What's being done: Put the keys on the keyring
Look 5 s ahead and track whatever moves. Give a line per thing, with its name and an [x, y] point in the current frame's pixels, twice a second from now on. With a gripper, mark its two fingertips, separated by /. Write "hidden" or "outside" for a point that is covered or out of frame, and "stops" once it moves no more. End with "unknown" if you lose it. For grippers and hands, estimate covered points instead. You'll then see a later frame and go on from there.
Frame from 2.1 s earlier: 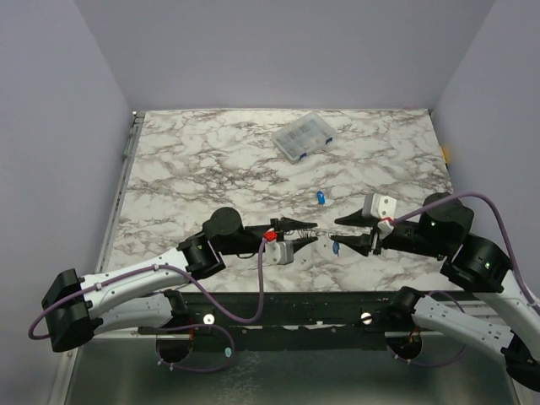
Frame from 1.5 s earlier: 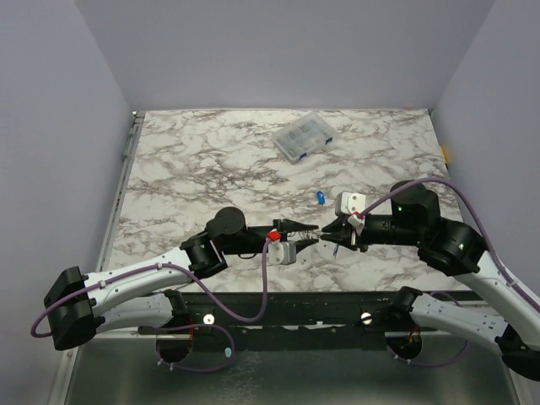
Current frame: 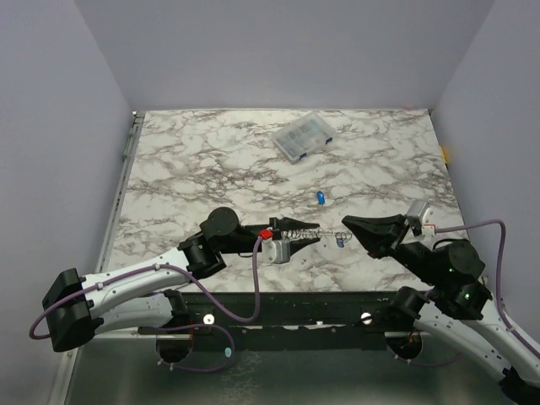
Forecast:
large metal keyring holder: [316, 235] [316, 235] [315, 235] [315, 225] [317, 219] [317, 218] [316, 216] [316, 216] [314, 225] [311, 237] [310, 242]
key with blue head: [340, 242] [339, 247] [338, 247] [337, 236] [340, 229] [339, 228] [336, 228] hidden [339, 238] [336, 254] [335, 261]
robot's left gripper: [321, 229]/[321, 239] [320, 229]/[321, 239] [319, 229]/[320, 239] [321, 223]/[322, 233] [321, 214]/[323, 223] [321, 211]/[323, 219] [319, 208]/[322, 216] [319, 207]/[322, 215] [320, 216]/[321, 226] [317, 234]/[316, 245] [318, 238]/[317, 248]
robot's right gripper: [344, 217]/[344, 217] [358, 204]/[362, 200] [341, 223]/[350, 211] [334, 242]/[344, 217] [328, 233]/[342, 203] [333, 221]/[342, 203] [334, 220]/[340, 207] [335, 215]/[338, 208] [337, 226]/[340, 219] [343, 249]/[345, 229] [337, 250]/[337, 229]

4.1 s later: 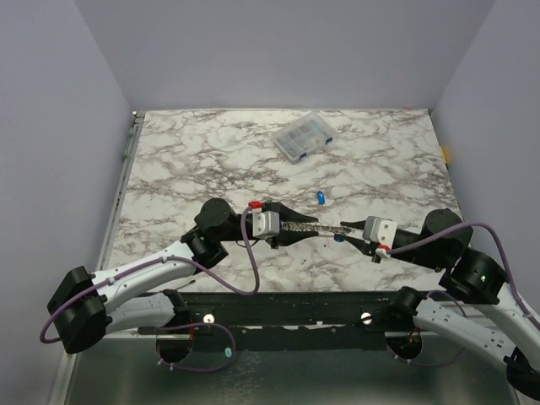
large metal keyring holder: [314, 228] [310, 240] [310, 243] [317, 240] [309, 237] [306, 236] [303, 241] [299, 237] stops
key with blue head: [339, 238] [335, 260] [335, 261] hidden [324, 247] [323, 247] [317, 250] hidden [311, 248] stops
robot's left gripper: [319, 222]/[319, 232] [317, 235]/[316, 245] [319, 239]/[317, 249] [329, 232]/[329, 241] [309, 231]/[310, 240] [310, 231]/[309, 240] [307, 235]/[306, 244] [300, 231]/[299, 240] stops
robot's right gripper: [337, 232]/[339, 224] [348, 251]/[352, 223] [330, 250]/[330, 230] [322, 253]/[323, 230] [315, 262]/[318, 242] [312, 256]/[317, 232] [318, 238]/[326, 220] [308, 206]/[323, 200] [316, 204]/[327, 201] [323, 205]/[332, 204] [319, 206]/[328, 205]

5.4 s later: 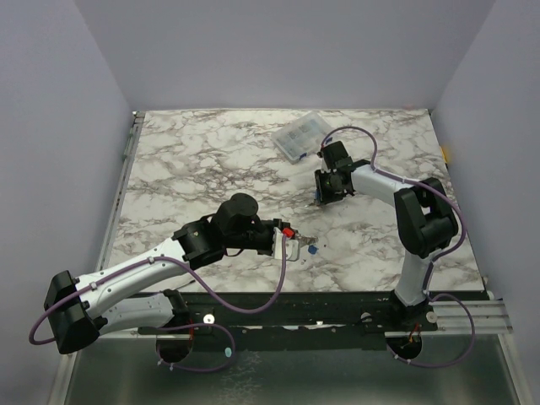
key with blue tag: [317, 198] [316, 198] [315, 200] [314, 202] [315, 201] hidden [332, 199] stops
robot's right gripper: [319, 203]/[325, 202] [322, 200]/[322, 200] [313, 195]/[328, 194] [311, 195]/[322, 195] [314, 198]/[319, 198] [318, 192]/[322, 192] [325, 182]/[325, 182] [320, 189]/[332, 187] [322, 189]/[332, 189] [326, 191]/[332, 191] [332, 190]/[332, 190]

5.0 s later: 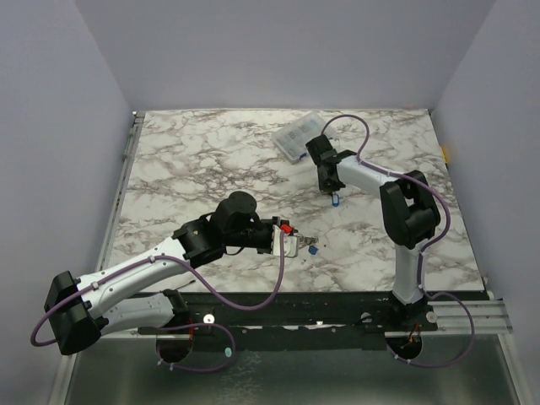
key with blue head: [312, 250] [312, 250] [312, 250] [313, 251] [314, 251] [314, 251] [314, 251] [313, 251] [313, 251] [317, 253] [324, 256]
robot's right gripper: [332, 190]/[332, 190] [338, 189]/[338, 189] [328, 184]/[346, 184] [332, 186]/[346, 188] [338, 192]/[346, 193] [341, 191]/[351, 193] [345, 192]/[348, 192] [350, 194]/[350, 194] [346, 182]/[346, 182] [341, 170]/[341, 170] [336, 180]/[336, 180]

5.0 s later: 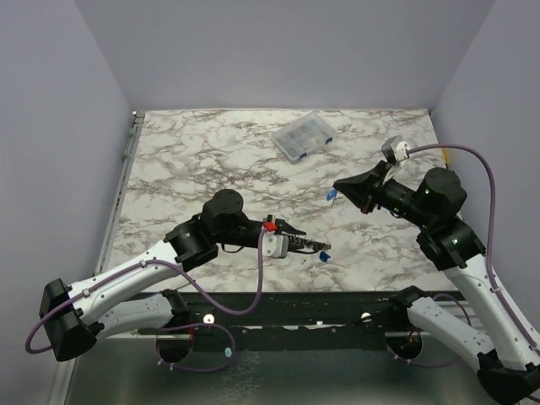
large metal keyring holder: [302, 245] [303, 244] [304, 244] [308, 246] [312, 250] [316, 254] stops
key with blue head: [324, 256] [327, 258] [329, 257] [331, 262] [335, 268] [338, 275] stops
key with blue tag: [332, 196] [334, 217] [336, 236] [335, 243] [332, 245] [329, 248] [327, 244] [327, 240] hidden hidden hidden
robot's left gripper: [306, 236]/[305, 246] [306, 238]/[305, 248] [307, 235]/[306, 246] [313, 242]/[311, 252] [320, 244]/[317, 253] [323, 244]/[320, 253] stops
robot's right gripper: [336, 182]/[336, 182] [338, 208]/[338, 208] [336, 227]/[336, 227] [331, 228]/[331, 228] [324, 233]/[324, 233] [326, 237]/[326, 237] [326, 242]/[326, 242] [328, 243]/[328, 243] [325, 243]/[325, 243] stops

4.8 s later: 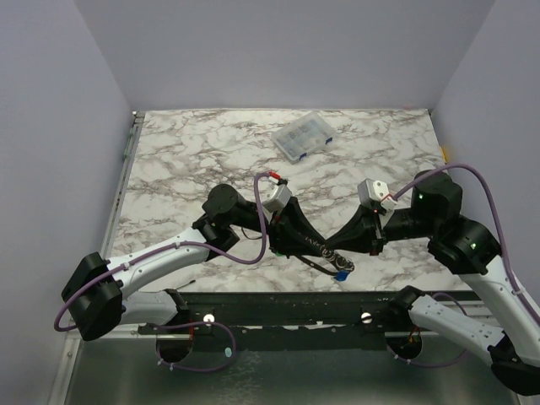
large metal keyring holder: [318, 253] [317, 251] [317, 246] [317, 244] [315, 242] [314, 240] [314, 241] [313, 243] [314, 245] [316, 241] [316, 236]
key with blue head: [341, 276] [339, 274] [342, 266] [341, 263] [338, 260] [337, 258] [338, 260] [336, 262] [335, 264] [323, 260] [302, 254]
key with blue tag: hidden hidden hidden hidden hidden hidden hidden hidden [315, 246] [317, 242] [321, 235]
robot's left gripper: [325, 243]/[323, 251] [325, 243]/[322, 251] [325, 238]/[322, 246] [321, 237]/[318, 247] [318, 232]/[316, 242] [318, 233]/[316, 243] [318, 233]/[316, 243] [317, 233]/[316, 243] [318, 233]/[316, 242] [316, 221]/[315, 244] [311, 210]/[313, 229]
robot's right gripper: [325, 244]/[325, 244] [321, 242]/[321, 242] [323, 252]/[320, 232] [330, 218]/[337, 195] [332, 236]/[333, 223] [322, 240]/[322, 231] [319, 239]/[319, 230] [316, 231]/[316, 231] [318, 230]/[318, 230] [321, 229]/[321, 229] [323, 222]/[323, 222]

